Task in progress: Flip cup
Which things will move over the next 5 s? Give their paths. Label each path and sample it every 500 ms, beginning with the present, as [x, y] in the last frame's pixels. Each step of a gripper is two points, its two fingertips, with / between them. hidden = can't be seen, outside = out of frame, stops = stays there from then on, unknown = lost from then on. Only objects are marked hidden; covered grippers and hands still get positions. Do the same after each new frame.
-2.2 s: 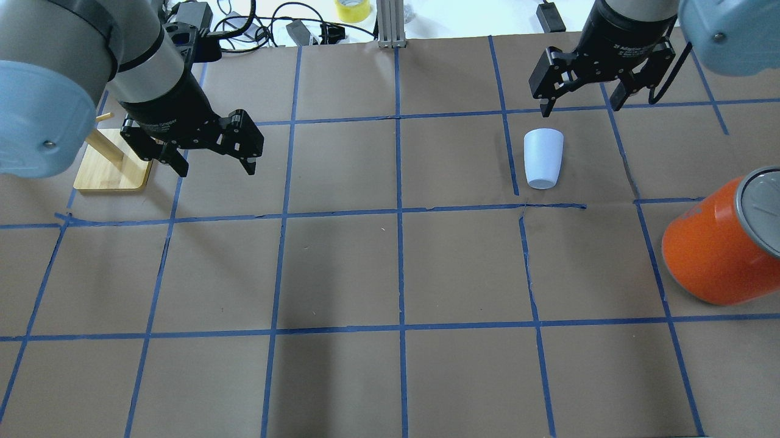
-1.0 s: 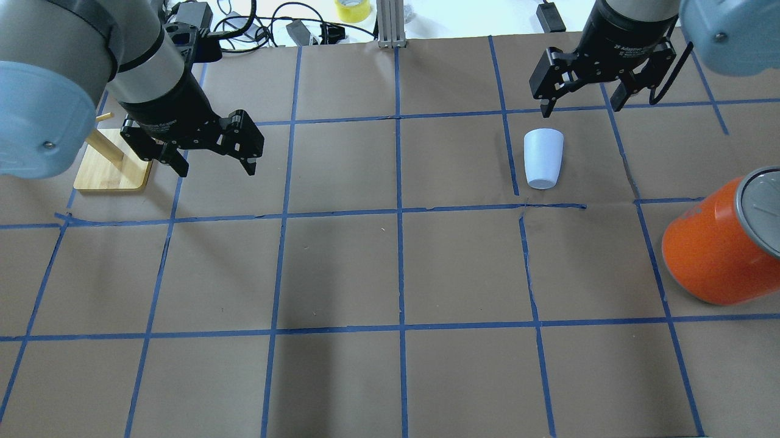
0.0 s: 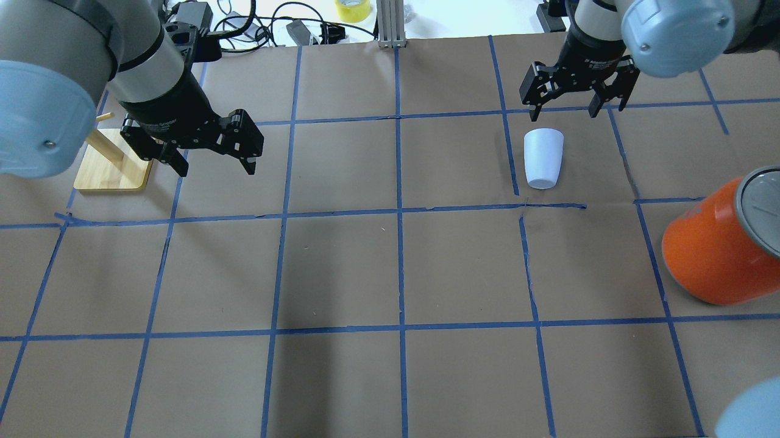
pale blue cup: [544, 158] [544, 158] [543, 159] [541, 159] [543, 157] [548, 150] [522, 147] [478, 147] [410, 158] [370, 168] [371, 177]
robot's right gripper: [536, 117]/[589, 113] [524, 137]/[571, 134] [523, 156]/[567, 152] [521, 159]/[559, 156] [535, 162]/[546, 161] [544, 155]/[552, 151] [522, 153]/[526, 146] [465, 158]/[466, 150] [398, 166]/[399, 158] [369, 175]/[370, 167] [373, 186]/[374, 178]

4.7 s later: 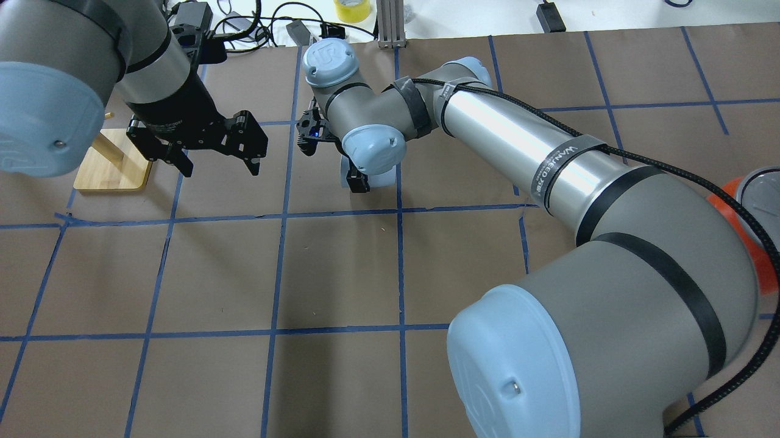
pale blue cup: [368, 172] [372, 180] [372, 188] [371, 196] stops
robot's left gripper: [193, 172]/[254, 170] [194, 173]/[255, 171] [194, 173]/[255, 171] [194, 173]/[255, 171] [194, 173]/[255, 170] [196, 171]/[255, 169] [205, 167]/[260, 164] [227, 162]/[276, 154] [265, 156]/[307, 141] [288, 155]/[325, 137] [306, 151]/[333, 128]
robot's right gripper: [370, 179]/[371, 171] [375, 191]/[376, 183] [378, 201]/[379, 194] [364, 213]/[370, 182] [370, 190]/[379, 153] [429, 136]/[448, 97] [534, 83]/[571, 45] [564, 56]/[625, 45] [562, 71]/[628, 80] [560, 111]/[624, 121] [560, 129]/[625, 139]

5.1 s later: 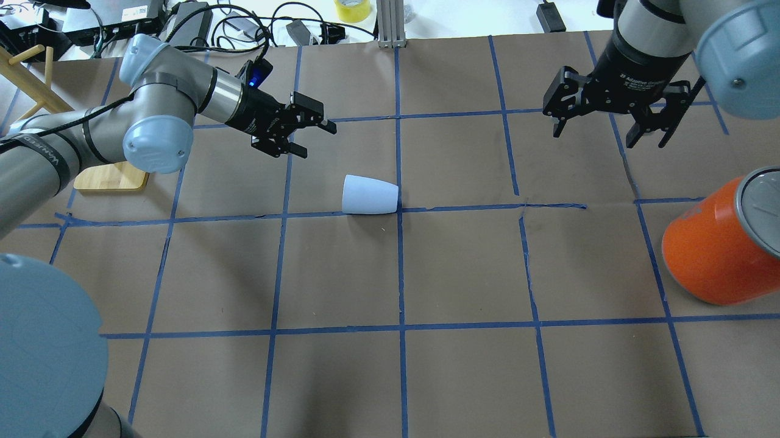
pale blue cup: [370, 196] [370, 196] [370, 196] [372, 196] [348, 182] [312, 163] [275, 143] [254, 138] [240, 141] [227, 145] [225, 145]
robot's left gripper: [307, 153]/[334, 130] [327, 175]/[350, 154] [340, 195]/[362, 174] [361, 199]/[381, 185] [367, 182]/[371, 179] [355, 162]/[358, 160] [301, 141]/[305, 139] [240, 120]/[244, 120] [232, 133]/[236, 132] [237, 143]/[241, 142] [223, 130]/[254, 124]

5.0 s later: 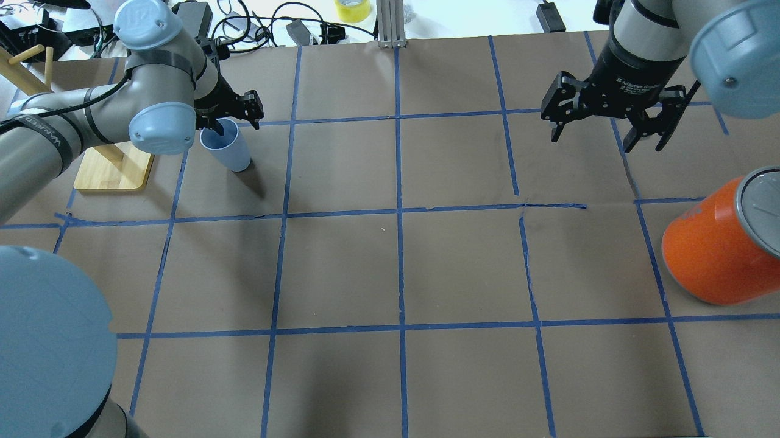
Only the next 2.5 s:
robot's left gripper: [226, 133]/[253, 127] [208, 115]/[255, 107] [200, 142]/[258, 135] [200, 179]/[262, 170] [193, 151]/[255, 143] [187, 149]/[249, 141]

